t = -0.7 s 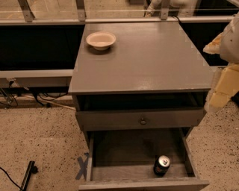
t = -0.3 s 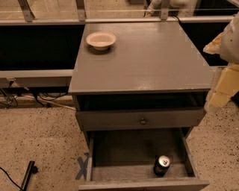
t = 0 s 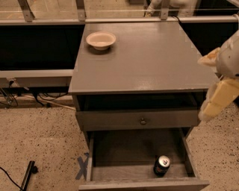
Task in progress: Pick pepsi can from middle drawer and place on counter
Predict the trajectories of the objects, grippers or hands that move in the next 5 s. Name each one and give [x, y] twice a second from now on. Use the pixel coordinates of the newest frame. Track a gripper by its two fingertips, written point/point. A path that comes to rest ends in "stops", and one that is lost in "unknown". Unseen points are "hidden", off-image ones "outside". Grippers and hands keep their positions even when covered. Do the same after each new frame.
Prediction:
robot gripper: [198, 62]/[202, 118] [180, 101]/[181, 152] [185, 125]/[177, 168] [195, 136]/[180, 173] [194, 138]/[180, 173] [195, 138]/[178, 173] [193, 138]/[176, 174] [186, 139]/[174, 175] [178, 142]/[170, 177] [169, 145]/[164, 179] [164, 145]/[160, 176]

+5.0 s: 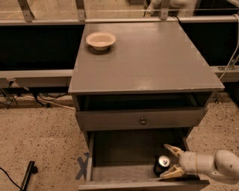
blue pepsi can: [162, 166] [162, 166] [161, 165] [162, 162] [171, 152] [180, 129] [184, 104] [183, 80] [183, 66] [181, 59] [178, 58]
robot gripper: [164, 145]/[160, 176] [162, 148]/[159, 172] [160, 151]/[157, 168] [162, 150]/[159, 165] [170, 140]/[168, 159] [177, 117]/[176, 138] [180, 90]/[180, 113] [180, 63]/[180, 86] [181, 50]/[179, 69] [180, 44]/[174, 58] [177, 45]/[169, 57]

